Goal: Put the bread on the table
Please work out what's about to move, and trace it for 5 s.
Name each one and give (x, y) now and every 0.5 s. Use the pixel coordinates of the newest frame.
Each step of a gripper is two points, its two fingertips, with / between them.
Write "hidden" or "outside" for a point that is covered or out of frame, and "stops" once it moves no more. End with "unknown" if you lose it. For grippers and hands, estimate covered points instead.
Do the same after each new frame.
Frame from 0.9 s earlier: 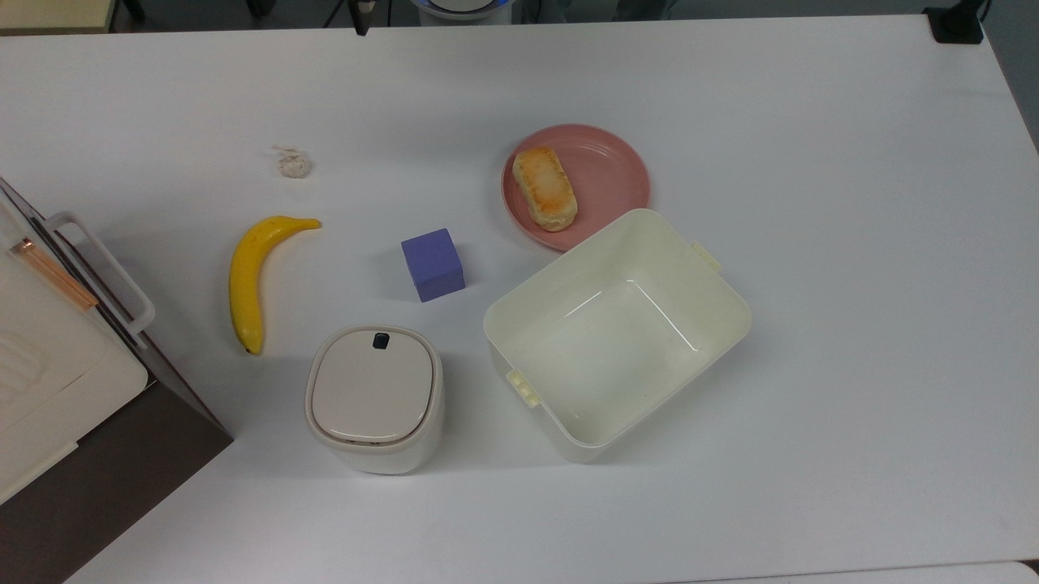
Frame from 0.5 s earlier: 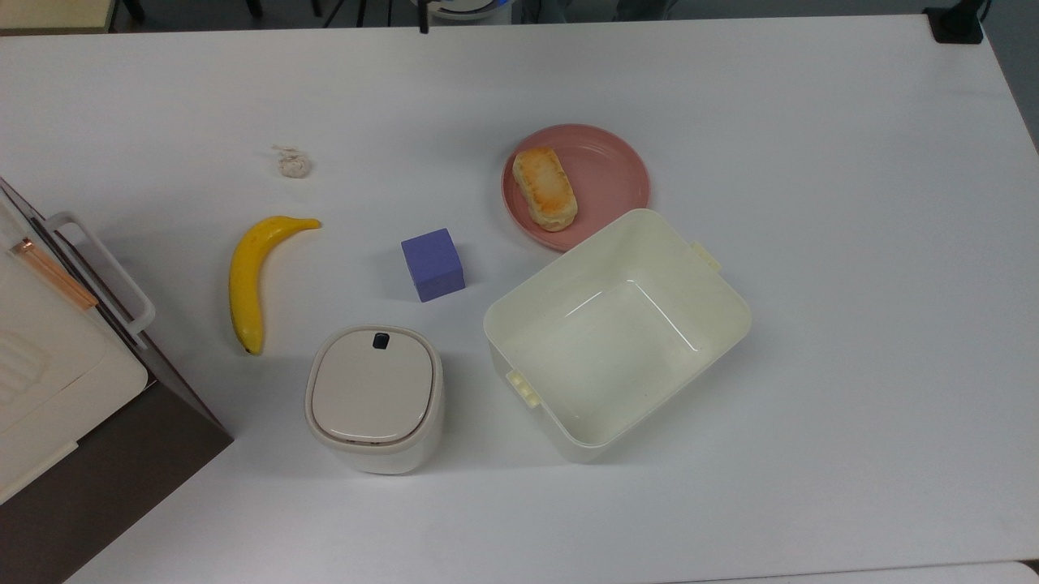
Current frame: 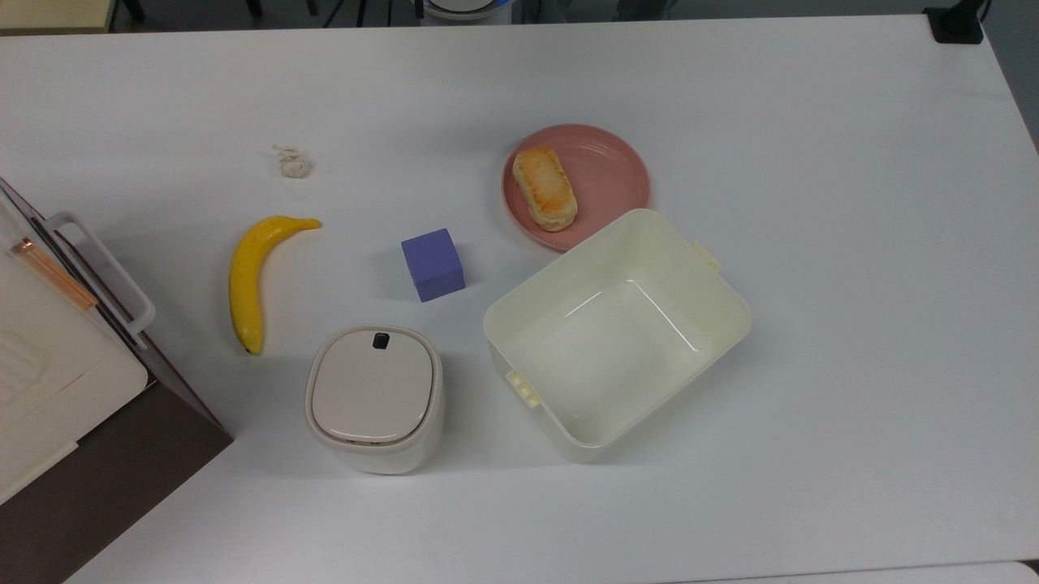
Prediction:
gripper: (320, 11)/(415, 13) (321, 9)/(415, 17) (319, 9)/(414, 18) (317, 16)/(412, 26) (326, 38)/(421, 51) (448, 90)/(528, 92) (467, 139)/(536, 135) (497, 152)/(557, 145) (501, 166)/(558, 158) (506, 174)/(538, 169) (522, 175)/(529, 173)

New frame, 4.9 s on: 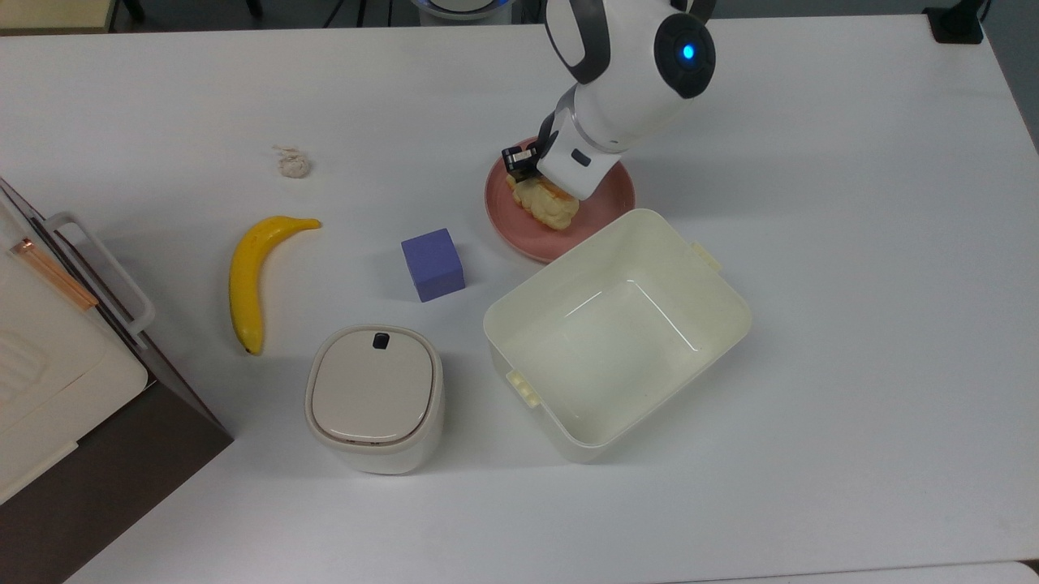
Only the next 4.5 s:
golden bread roll: (542, 193) (482, 175) (434, 168) (396, 169) (378, 174) (370, 178) stops
gripper: (522, 175)/(529, 174) (473, 147)/(481, 147) (416, 144)/(423, 144) (379, 142)/(387, 143) (344, 142)/(402, 144) (297, 116)/(378, 131) (258, 53)/(351, 65) outside outside (334, 32)/(427, 32)

